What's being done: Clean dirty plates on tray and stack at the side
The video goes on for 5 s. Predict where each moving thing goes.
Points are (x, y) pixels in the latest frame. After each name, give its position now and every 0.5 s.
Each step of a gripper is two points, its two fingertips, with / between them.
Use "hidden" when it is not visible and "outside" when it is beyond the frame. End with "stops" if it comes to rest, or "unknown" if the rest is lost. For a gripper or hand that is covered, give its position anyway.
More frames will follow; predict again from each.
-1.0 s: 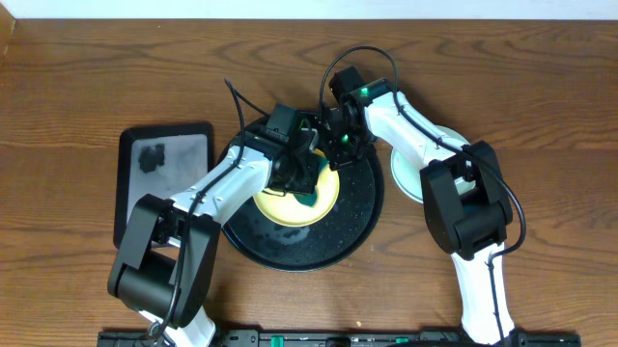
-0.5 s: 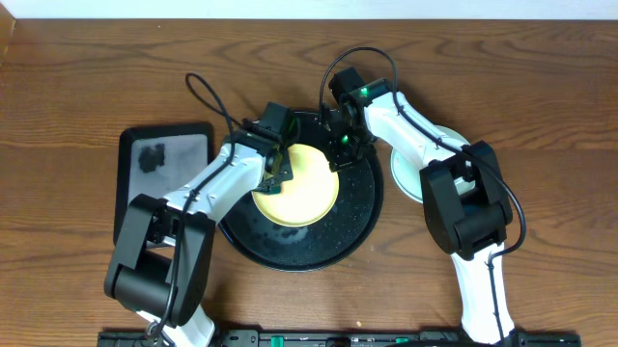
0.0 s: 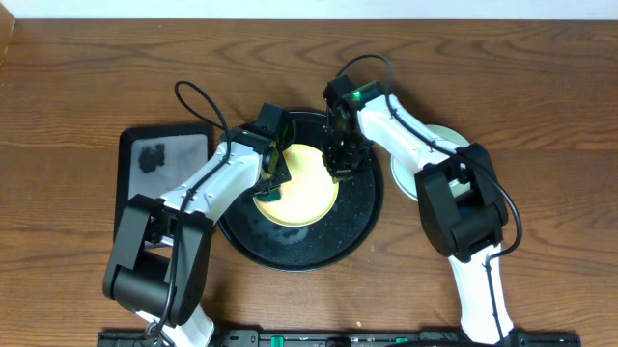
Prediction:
yellow plate: (295, 185) (294, 184) (294, 184) (300, 166) (302, 150) (303, 141) (324, 133) (367, 134) (411, 135) (436, 147) (435, 164)
green and yellow sponge: (272, 177) (273, 169) (220, 162) (171, 157) (171, 157) (171, 157) (171, 158) (171, 160) (171, 163) stops
robot's left gripper: (262, 183)/(265, 182) (265, 179)/(267, 179) (203, 140)/(206, 139) (161, 156)/(163, 155) (161, 156)/(163, 155) (161, 156)/(163, 155) (161, 157)/(163, 155) (161, 157)/(163, 155) (162, 162)/(164, 161) (162, 166)/(165, 165) (156, 163)/(159, 162)
robot's right gripper: (335, 181)/(339, 180) (333, 182)/(333, 182) (332, 181)/(332, 181) (340, 149)/(340, 149) (331, 131)/(331, 131) (324, 126)/(324, 126) (326, 124)/(326, 124) (346, 150)/(346, 150) (438, 128)/(438, 128) (491, 159)/(491, 159) (462, 159)/(485, 168)

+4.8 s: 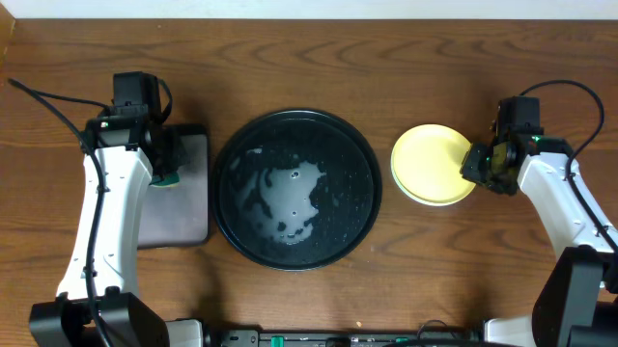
green and yellow sponge: (167, 163) (169, 165) (178, 175) stops
robot's left gripper: (157, 163)/(159, 162) (161, 164)/(164, 163) (165, 179)/(189, 172) (126, 134)/(164, 118) (126, 135)/(164, 118) (126, 135)/(164, 118) (128, 139)/(166, 122) (155, 188)/(194, 182) (160, 202)/(199, 197) stops
robot's right gripper: (470, 171)/(483, 177) (442, 105)/(481, 114) (421, 102)/(464, 109) (481, 112)/(543, 120) (454, 171)/(512, 165) (447, 198)/(500, 196) stops

